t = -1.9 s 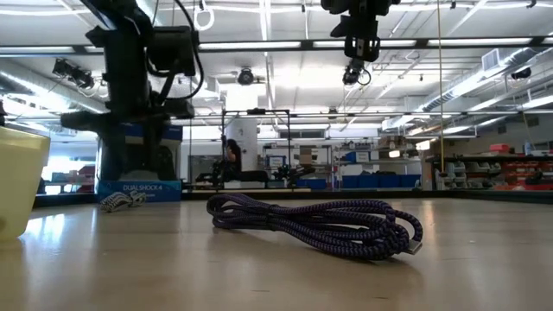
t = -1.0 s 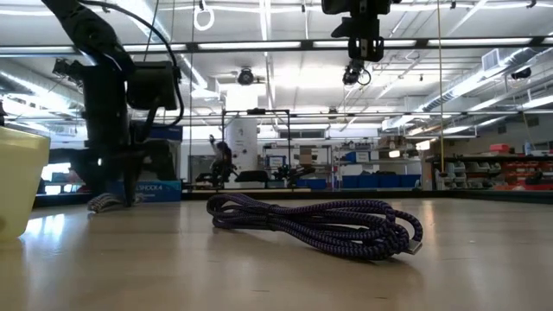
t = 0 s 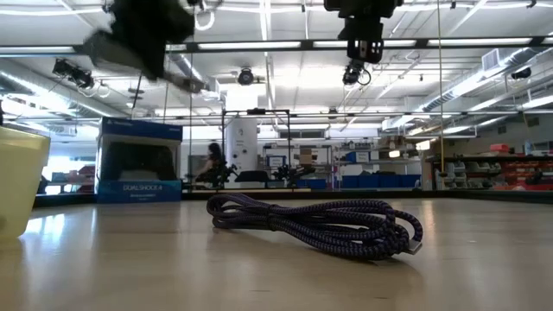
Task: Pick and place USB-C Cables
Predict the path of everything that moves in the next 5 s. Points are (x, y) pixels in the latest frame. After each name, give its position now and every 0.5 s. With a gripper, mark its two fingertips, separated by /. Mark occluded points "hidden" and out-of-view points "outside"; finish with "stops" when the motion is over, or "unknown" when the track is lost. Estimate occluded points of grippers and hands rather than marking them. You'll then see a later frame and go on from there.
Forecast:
black-and-white braided cable: (145, 66) (138, 10) hidden hidden hidden hidden hidden hidden hidden hidden hidden
robot's left gripper: (154, 80)/(157, 78) outside outside outside outside outside outside outside outside outside (266, 36)/(293, 12)
robot's right gripper: (339, 16)/(339, 37) (350, 23)/(349, 43) (348, 27)/(350, 47) (339, 40)/(345, 57) (338, 39)/(346, 56) (338, 36)/(345, 53) (337, 36)/(342, 53) (331, 40)/(338, 56) (327, 32)/(332, 49) (433, 75)/(434, 85) (434, 79)/(433, 89)

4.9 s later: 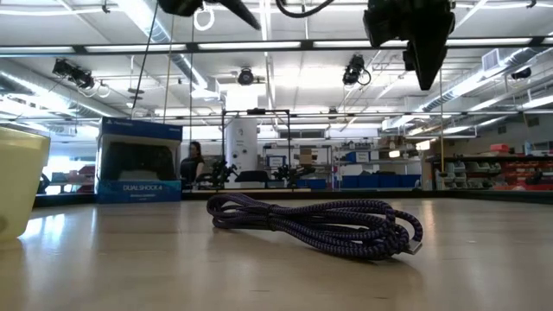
purple braided cable: (314, 225) (314, 225) (314, 225) (314, 225) (314, 225) (314, 225) (302, 218) hidden hidden hidden hidden
robot's left gripper: (259, 26)/(284, 2) (266, 54)/(294, 32) (269, 49)/(291, 28) (227, 52)/(213, 23) (277, 117)/(262, 102) (270, 193)/(235, 187) (241, 230)/(232, 230) (199, 43)/(198, 41) outside outside outside
robot's right gripper: (427, 78)/(427, 88) (467, 69)/(465, 84) (550, 86)/outside outside outside outside outside outside outside outside outside/(506, 27)

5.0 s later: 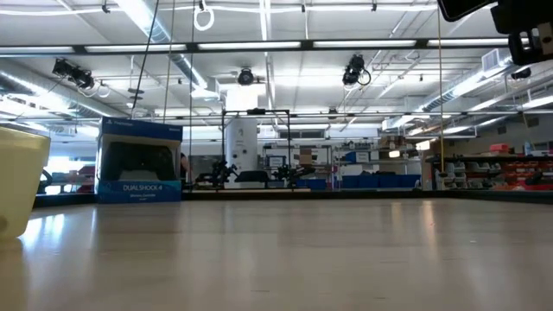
robot's left gripper: outside outside outside outside (84, 96)/(62, 62) outside outside outside outside outside outside
robot's right gripper: outside/(506, 27) outside/(495, 31) outside/(545, 9) outside/(549, 2) outside/(547, 6) outside/(550, 9) outside outside outside outside outside

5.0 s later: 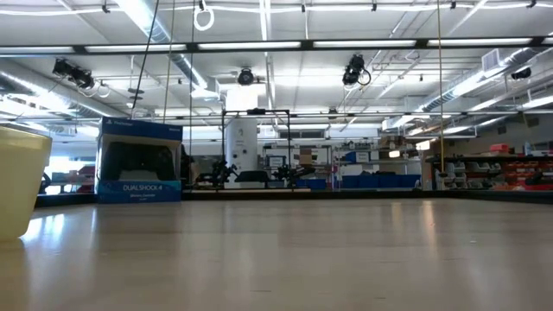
translucent yellow plastic bin: (21, 182) (21, 182) (21, 182) (21, 182) (21, 182) (21, 182) (21, 182) (21, 182) (47, 170) (73, 159) (130, 156)
robot's left gripper: outside outside outside outside outside outside outside outside outside (2, 195)/outside (193, 158)/(192, 158)
robot's right gripper: outside outside outside outside outside outside outside outside outside outside outside/(483, 6)

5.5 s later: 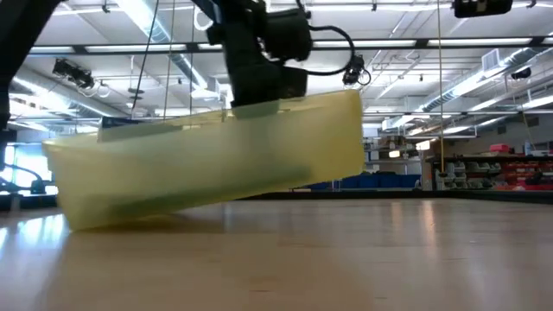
purple braided cable: (210, 194) (239, 200) (268, 206) (266, 206) (279, 208) stops
translucent yellow plastic bin: (208, 159) (242, 171) (275, 182) (273, 181) (286, 182) stops
robot's left gripper: (269, 159)/(269, 159) (302, 162)/(302, 162) (308, 174)/(308, 174) (310, 173)/(310, 173) (317, 172)/(318, 171) (315, 169)/(318, 168) (306, 81)/(313, 73) outside outside outside outside
robot's right gripper: outside outside outside outside/(482, 2) outside/(482, 2) outside/(484, 0) outside/(472, 8) outside outside outside (432, 2)/(431, 2)

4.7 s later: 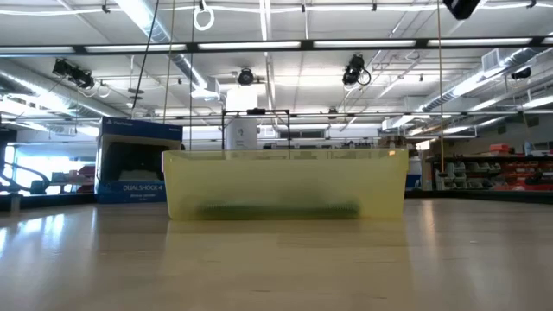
robot's left gripper: outside (181, 15)/(181, 15) (159, 57)/(159, 57) (151, 62)/(151, 62) (137, 85)/(137, 84) (138, 96)/(135, 93) stops
robot's right gripper: outside (431, 24)/(431, 24) (430, 70)/(430, 70) (421, 74)/(421, 74) (428, 52)/(428, 52) (430, 63)/(429, 64) stops

